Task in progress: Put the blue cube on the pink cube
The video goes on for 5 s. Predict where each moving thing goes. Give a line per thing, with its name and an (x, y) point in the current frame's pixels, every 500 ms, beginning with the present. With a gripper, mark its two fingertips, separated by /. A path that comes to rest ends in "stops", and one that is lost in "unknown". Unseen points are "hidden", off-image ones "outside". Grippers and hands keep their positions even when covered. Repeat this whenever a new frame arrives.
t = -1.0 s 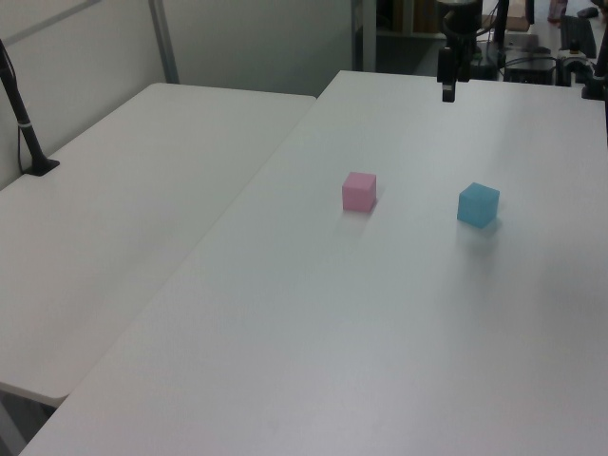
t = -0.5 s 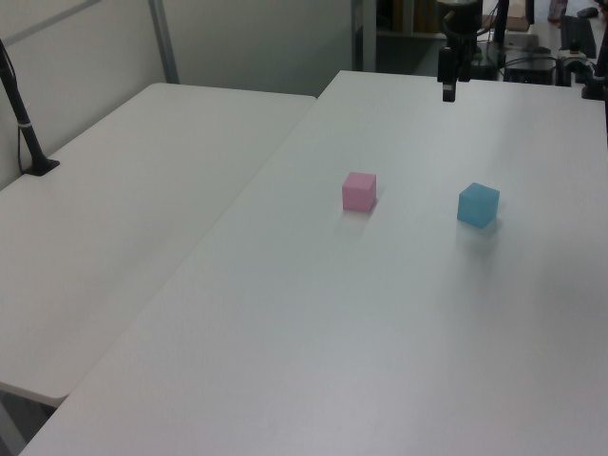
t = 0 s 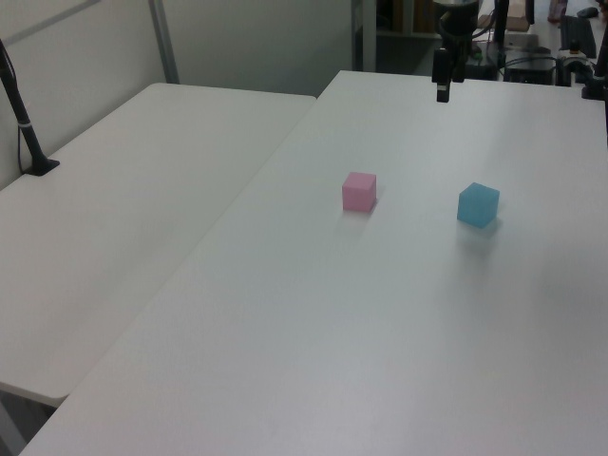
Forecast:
blue cube: (478, 205) (478, 205) (478, 205) (478, 203) (473, 185) (421, 106) (373, 134) (366, 161) (367, 167) stops
gripper: (458, 82)/(443, 101) (481, 119)/(469, 140) (482, 167)/(470, 189) (479, 190)/(468, 212) (473, 181)/(469, 196) (416, 89)/(413, 102) (368, 130)/(364, 143) (363, 151)/(360, 164) (365, 158)/(360, 173) (361, 152)/(349, 174) (384, 105)/(369, 125)

